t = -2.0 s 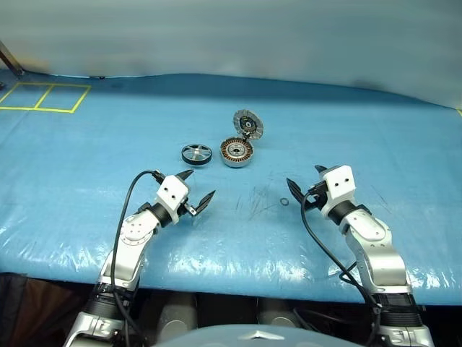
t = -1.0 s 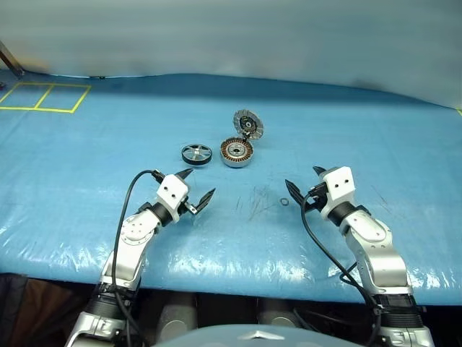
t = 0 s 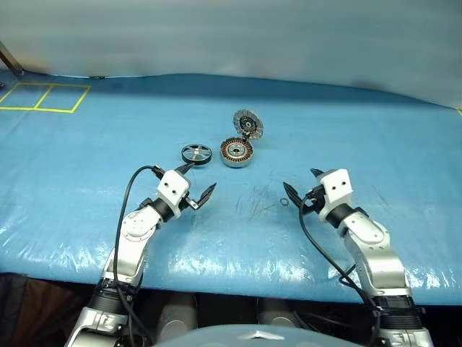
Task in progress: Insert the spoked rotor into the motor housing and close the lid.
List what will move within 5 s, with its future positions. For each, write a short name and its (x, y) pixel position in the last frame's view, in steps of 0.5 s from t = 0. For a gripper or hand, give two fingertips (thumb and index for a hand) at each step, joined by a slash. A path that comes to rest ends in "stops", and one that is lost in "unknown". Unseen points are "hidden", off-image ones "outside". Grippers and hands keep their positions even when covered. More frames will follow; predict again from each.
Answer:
motor housing with attached lid: (240, 142) (240, 142) (241, 142) (239, 142) (237, 143) (236, 148) (235, 153) (238, 158) (242, 205) (238, 199) (236, 204)
left gripper: (194, 163)/(217, 183) (194, 161)/(217, 181) (193, 163)/(216, 182) (195, 174)/(219, 192) (196, 182)/(220, 200) (197, 185)/(221, 203) (197, 189)/(222, 205) (195, 189)/(219, 206) (189, 185)/(212, 204) stops
right gripper: (310, 169)/(283, 181) (294, 170)/(274, 193) (253, 153)/(256, 184) (237, 150)/(240, 177) (228, 147)/(232, 172) (229, 151)/(233, 172) (231, 154)/(235, 173) (236, 160)/(240, 178) (241, 209)/(247, 226) (240, 206)/(245, 227) (248, 205)/(252, 235)

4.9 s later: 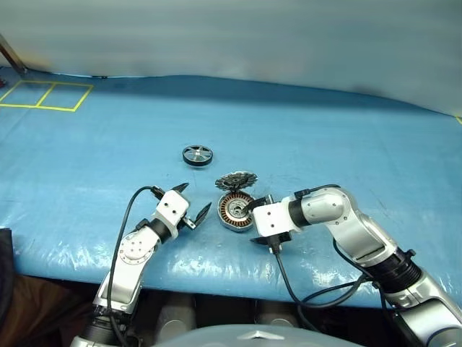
small dark ring washer: hidden hidden (283, 204) (282, 204) (281, 203) (276, 204) (268, 206) (246, 208) (239, 209) stops
left gripper: (189, 183)/(212, 202) (195, 185)/(216, 205) (206, 195)/(222, 222) (204, 203)/(219, 231) (204, 208)/(218, 236) stops
right gripper: (243, 210)/(250, 240) (272, 189)/(261, 214) (293, 192)/(274, 205) (289, 201)/(278, 206) (284, 200)/(273, 207) (278, 200)/(271, 205) (269, 202)/(263, 208) (248, 202)/(242, 210) (239, 202)/(235, 210) stops

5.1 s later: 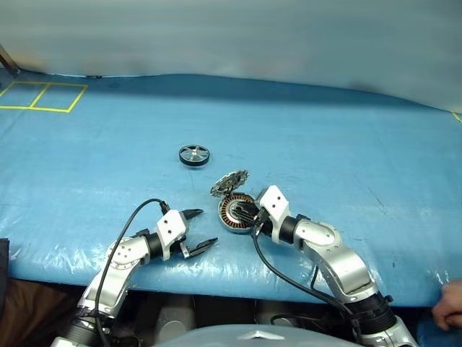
left gripper: (204, 210)/(218, 238) (204, 211)/(219, 239) (204, 211)/(219, 239) (204, 211)/(219, 238) (204, 210)/(219, 238) (204, 210)/(219, 238) (204, 211)/(218, 238) (202, 210)/(217, 237) (195, 206)/(210, 232) (186, 186)/(199, 212) (185, 143)/(192, 170)
right gripper: (236, 202)/(232, 210) (239, 202)/(232, 212) (235, 205)/(233, 210) (234, 204)/(233, 208) (233, 206)/(232, 210) (235, 204)/(233, 208) (234, 204)/(234, 208) (235, 206)/(234, 209) (241, 203)/(239, 206) (249, 202)/(247, 204) (257, 204)/(256, 207)
human hand: (447, 320)/(445, 329) (421, 319)/(420, 328) (419, 320)/(419, 329) (420, 320)/(418, 329) (420, 321)/(419, 330) (419, 320)/(417, 329) (419, 320)/(417, 328) (419, 321)/(417, 326) (419, 321)/(415, 325) (391, 288)/(387, 288) (257, 163)/(254, 164)

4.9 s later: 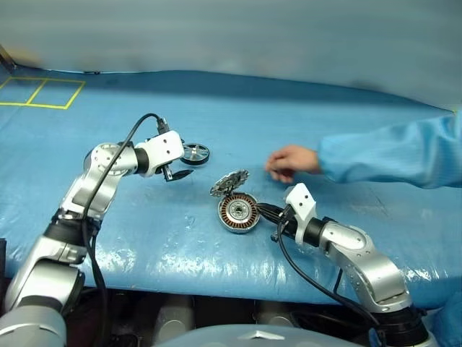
spoked rotor with black rim: (194, 154) (194, 154) (196, 164) (198, 186) (195, 213) (192, 219) (191, 223) stops
left gripper: (186, 144)/(193, 171) (181, 140)/(186, 166) (180, 140)/(183, 168) (175, 148)/(178, 179) (174, 175)/(177, 206) (186, 179)/(181, 211) (198, 197)/(183, 228) (199, 206)/(183, 227) (198, 211)/(184, 231) (197, 216)/(184, 233) (195, 218)/(184, 233)
right gripper: (256, 204)/(256, 207) (262, 206)/(260, 208) (263, 205)/(262, 207) (264, 203)/(263, 206) (266, 205)/(265, 207) (268, 204)/(266, 206) (270, 201)/(269, 203) stops
human hand: (269, 167)/(266, 170) (210, 148)/(208, 138) (200, 157)/(202, 146) (207, 177)/(203, 169) (302, 187)/(295, 183) (431, 265)/(426, 262) (457, 288)/(449, 282) outside outside outside outside

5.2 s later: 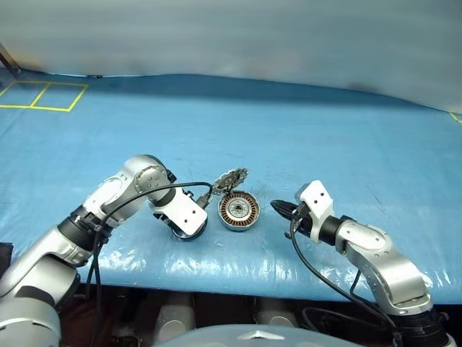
left gripper: (194, 218)/(184, 233) (192, 215)/(182, 231) (200, 225)/(189, 242) (199, 228)/(194, 233) (188, 225)/(184, 231) (193, 222)/(190, 226) (192, 220)/(188, 224) (191, 220)/(187, 224) (191, 222)/(186, 226) (190, 225)/(185, 229) (188, 229)/(182, 233)
right gripper: (271, 201)/(271, 203) (276, 201)/(274, 203) (279, 205)/(277, 207) stops

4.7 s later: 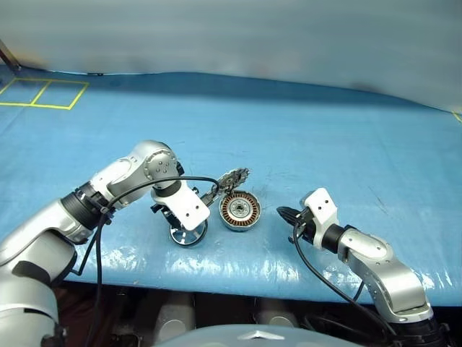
spoked rotor with black rim: (188, 228) (187, 228) (187, 228) (187, 227) (185, 227) (203, 221) (232, 212) (236, 210) (241, 207) (243, 204) (240, 202)
left gripper: (189, 228)/(183, 232) (188, 230)/(181, 234) (188, 229)/(182, 234) (188, 229)/(182, 233) (186, 228)/(179, 233) (203, 220)/(196, 227) (230, 209)/(225, 218) (235, 208)/(230, 216) (239, 206)/(236, 214) (241, 203)/(237, 210) (239, 202)/(235, 207)
right gripper: (277, 207)/(276, 210) (277, 207)/(276, 210) (277, 207)/(276, 210) (276, 207)/(276, 210) (276, 207)/(275, 209) (276, 206)/(275, 208) (276, 206)/(274, 208) (272, 211)/(271, 213) (269, 217)/(267, 219) stops

